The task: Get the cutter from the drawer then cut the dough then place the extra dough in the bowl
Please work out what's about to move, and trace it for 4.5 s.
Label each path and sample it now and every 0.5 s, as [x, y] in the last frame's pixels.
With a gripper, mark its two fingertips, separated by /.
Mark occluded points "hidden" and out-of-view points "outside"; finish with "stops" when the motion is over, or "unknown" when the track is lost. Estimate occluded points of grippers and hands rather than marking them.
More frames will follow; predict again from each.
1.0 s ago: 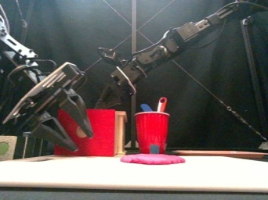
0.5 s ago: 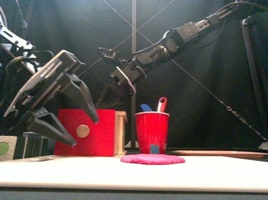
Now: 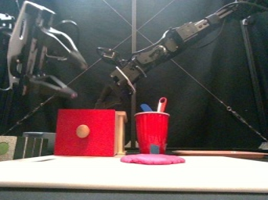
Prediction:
round metal dough cutter: hidden hidden hidden hidden hidden hidden hidden hidden [108, 91] [157, 89]
robot's left gripper: [69, 99]/[81, 69] [73, 60]/[67, 32] [74, 66]/[68, 47] [74, 65]/[68, 48] [74, 65]/[67, 48] [70, 59]/[60, 42] [67, 61]/[58, 44] [67, 65]/[58, 48] [66, 70]/[58, 54] [67, 72]/[60, 56]
robot's right gripper: [102, 111]/[103, 111] [96, 102]/[96, 102] [89, 79]/[93, 83] [96, 89]/[101, 96] [91, 103]/[98, 108] [92, 116]/[97, 119] [92, 117]/[95, 119] [89, 104]/[91, 106] [99, 72]/[101, 75] [153, 68]/[154, 72]

